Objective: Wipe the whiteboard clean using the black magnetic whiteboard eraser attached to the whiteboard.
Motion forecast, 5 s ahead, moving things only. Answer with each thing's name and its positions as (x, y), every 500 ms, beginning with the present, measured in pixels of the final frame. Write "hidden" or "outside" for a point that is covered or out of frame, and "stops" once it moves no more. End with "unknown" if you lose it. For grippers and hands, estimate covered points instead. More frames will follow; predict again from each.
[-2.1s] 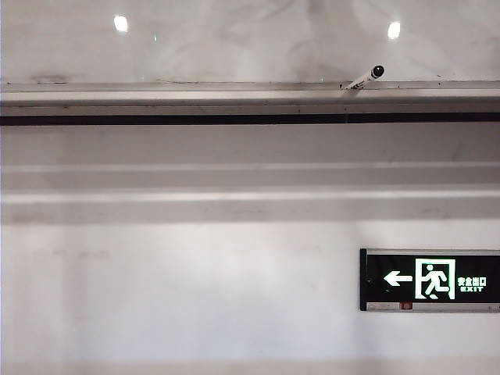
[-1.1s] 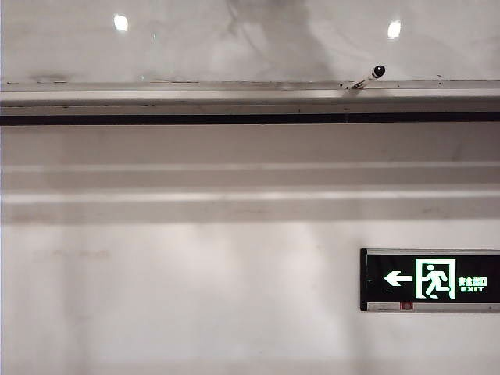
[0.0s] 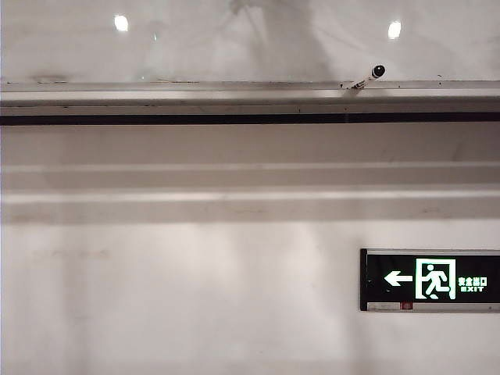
black whiteboard eraser: hidden hidden hidden (267, 2) (255, 7) hidden hidden hidden hidden hidden hidden

